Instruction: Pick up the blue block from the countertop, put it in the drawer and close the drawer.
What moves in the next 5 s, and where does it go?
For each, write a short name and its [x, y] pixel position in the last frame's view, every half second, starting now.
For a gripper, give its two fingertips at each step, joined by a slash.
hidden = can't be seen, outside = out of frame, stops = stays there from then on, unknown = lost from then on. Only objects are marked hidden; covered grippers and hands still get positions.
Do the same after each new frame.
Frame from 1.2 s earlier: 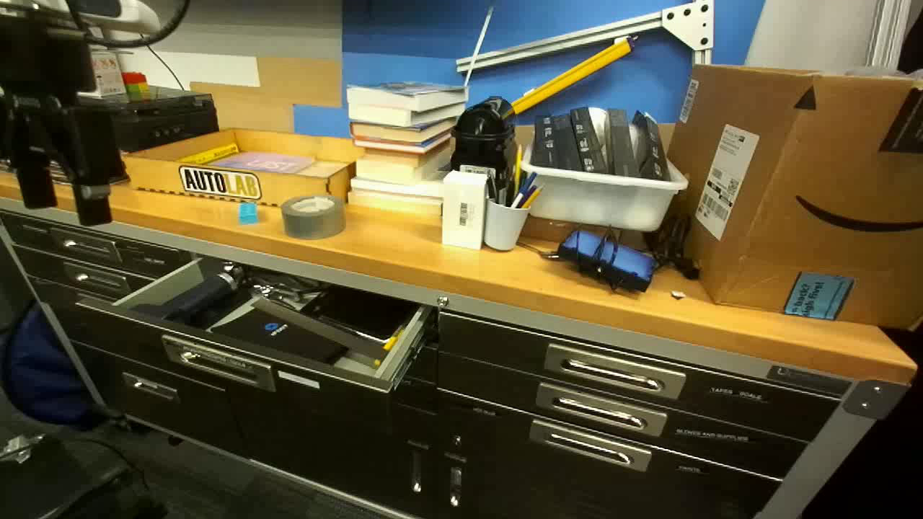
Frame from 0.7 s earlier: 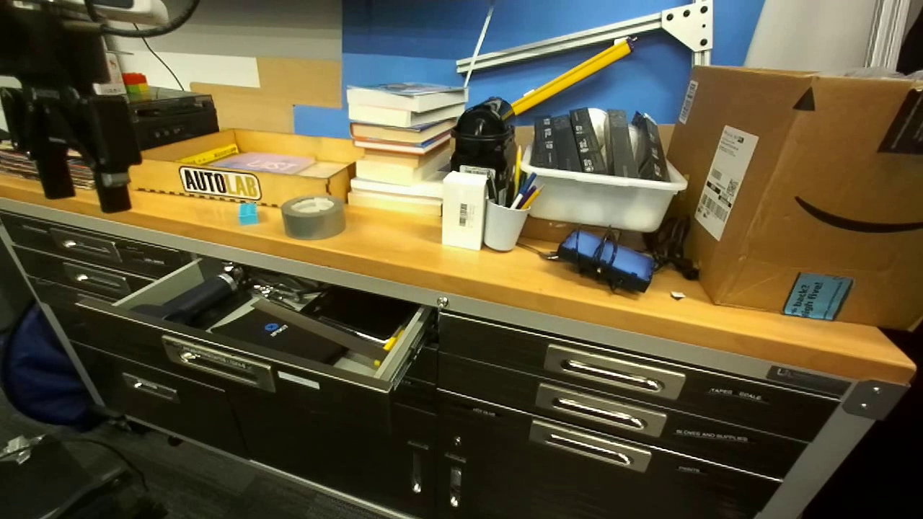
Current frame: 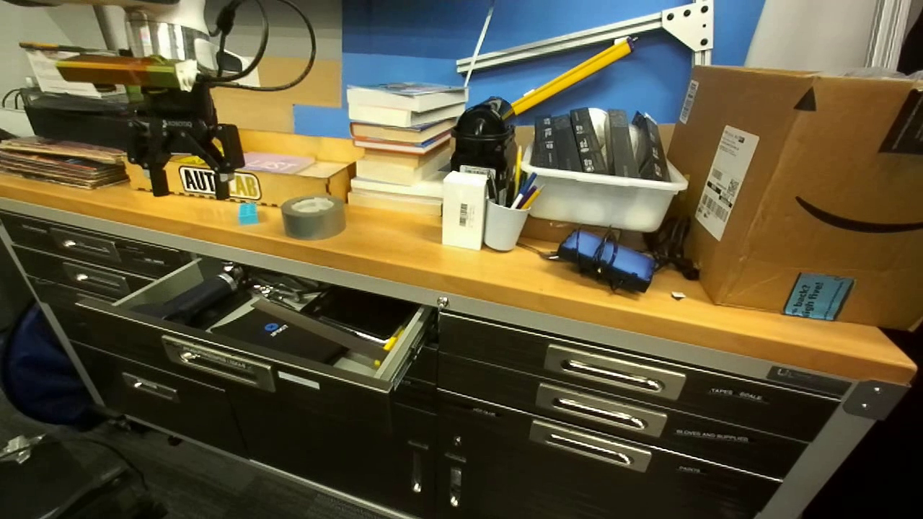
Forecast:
blue block: [248, 213] [248, 213] [248, 213] [247, 214] [234, 226] [220, 238] [225, 270] [254, 327] [254, 327] [254, 327] hidden
gripper: [223, 199]/[166, 196] [244, 207]/[195, 204] [254, 208]/[211, 204] [271, 211]/[235, 209] [257, 219]/[241, 218] [215, 224]/[197, 224] [235, 275]/[220, 270] [253, 315]/[225, 296] [225, 364]/[192, 334] [203, 426]/[172, 390] [229, 435]/[211, 395]

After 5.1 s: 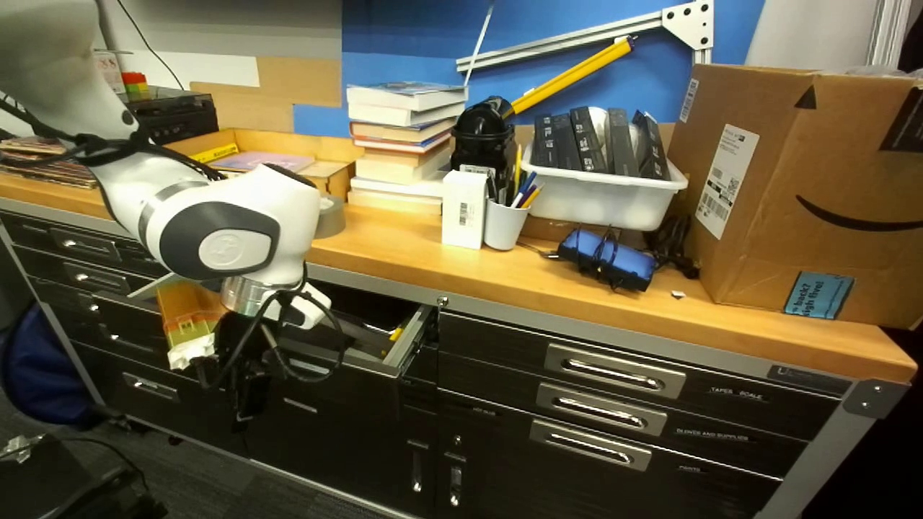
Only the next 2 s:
black drawer with metal handle: [274, 327] [294, 316] [303, 312] stops
gripper: [236, 431]/[220, 391] [288, 387]/[285, 352] [311, 371]/[315, 338] [313, 371]/[317, 341] [324, 355]/[328, 327]

